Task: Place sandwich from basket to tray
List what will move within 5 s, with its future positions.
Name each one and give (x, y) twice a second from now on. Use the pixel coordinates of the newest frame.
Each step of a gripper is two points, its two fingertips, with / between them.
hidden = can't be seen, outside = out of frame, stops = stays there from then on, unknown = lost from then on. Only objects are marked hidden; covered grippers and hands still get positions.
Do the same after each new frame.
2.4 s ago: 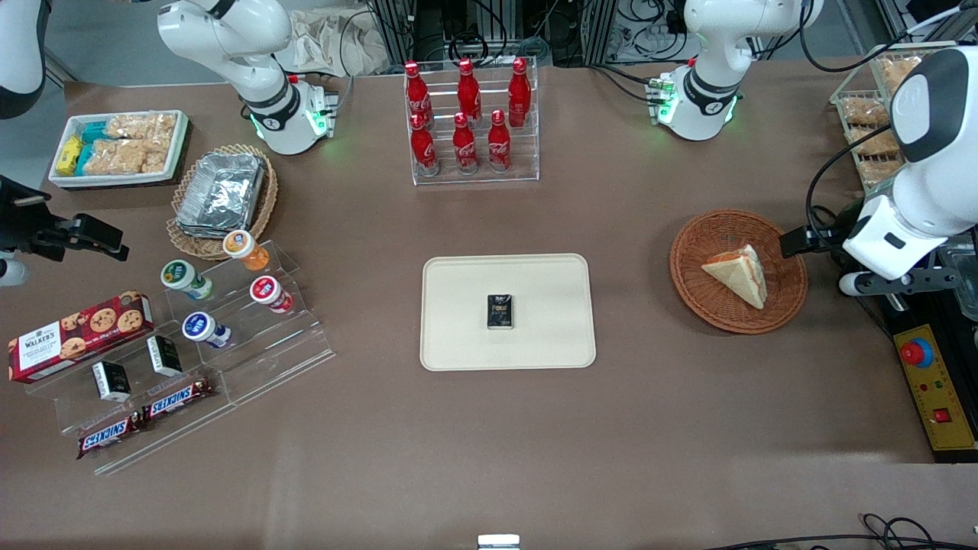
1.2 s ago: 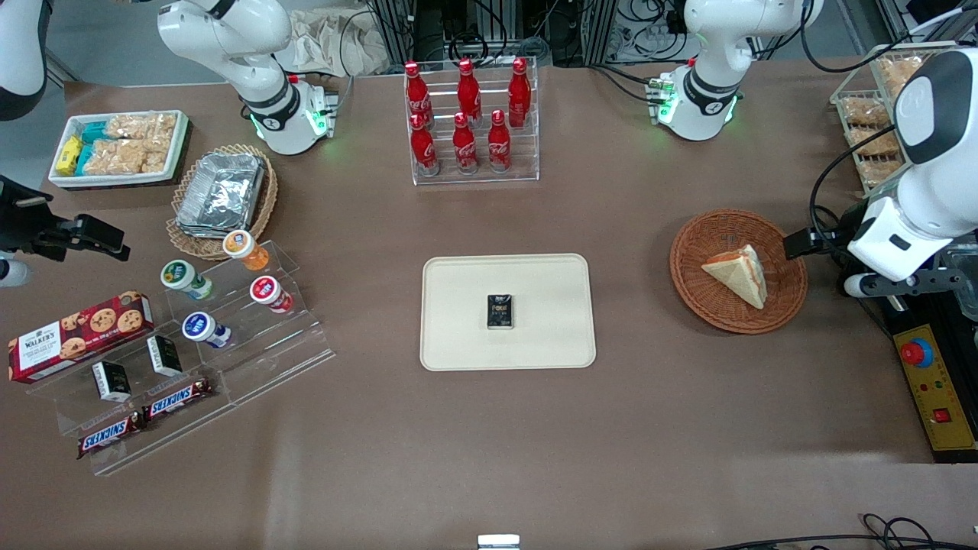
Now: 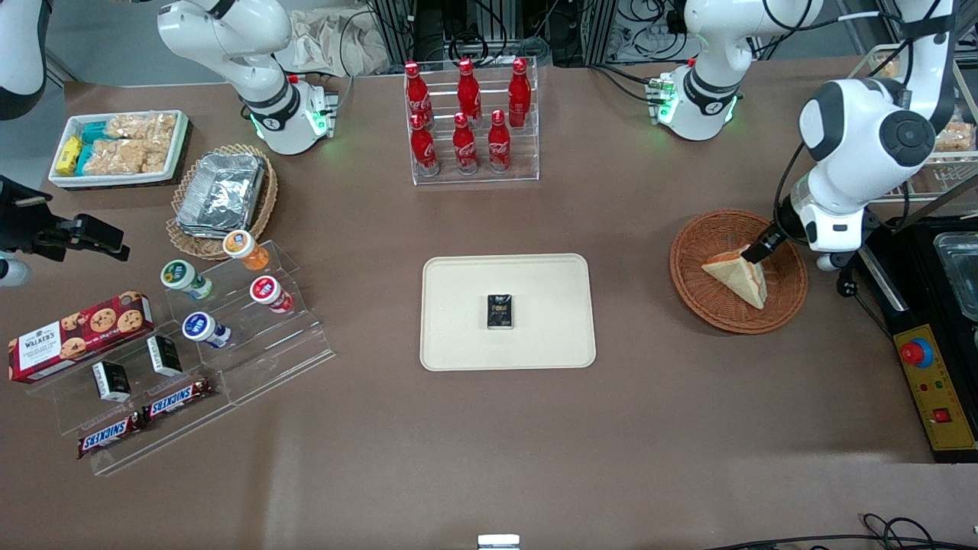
triangular sandwich: (740, 273) (740, 273) (740, 273) (740, 273) (746, 271) (768, 250) (795, 236) (735, 240) (658, 254) (604, 279) (586, 294)
gripper: (749, 258)/(774, 229) (744, 273)/(762, 242) (729, 277)/(748, 246) (731, 274)/(742, 256) (738, 269)/(746, 256) (759, 242)/(772, 232) (789, 223)/(806, 216) (723, 220)/(743, 216) (648, 240)/(666, 236) (595, 263)/(610, 259) (579, 279)/(594, 276)

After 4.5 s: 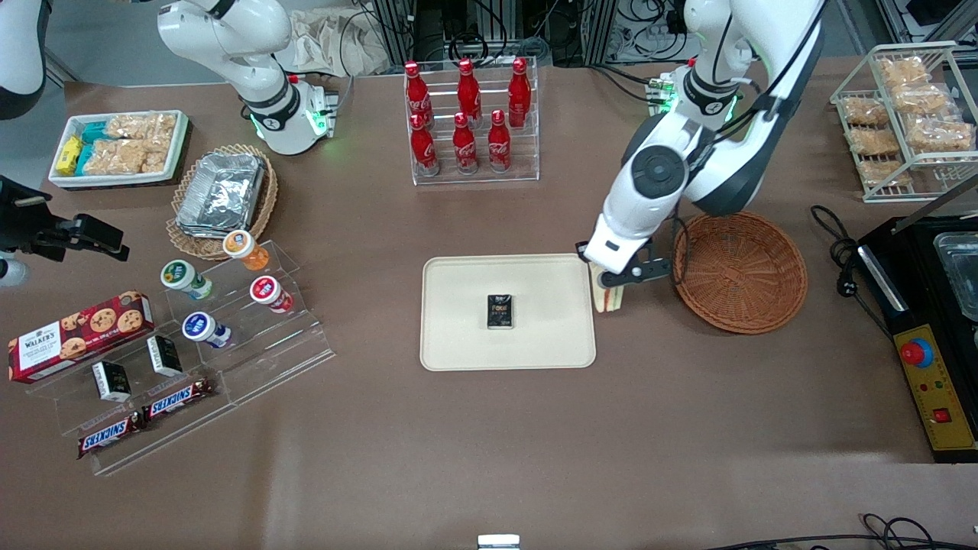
triangular sandwich: (605, 278) (587, 293) (580, 302) stops
gripper: (597, 262)/(613, 258) (580, 277)/(594, 275) (576, 289)/(589, 287) (570, 293)/(586, 291) (560, 296)/(596, 289) (560, 294)/(603, 283) (608, 287)/(654, 275) (652, 288)/(702, 277) (736, 277)/(792, 270) (802, 243)/(861, 238) (831, 215)/(895, 212)

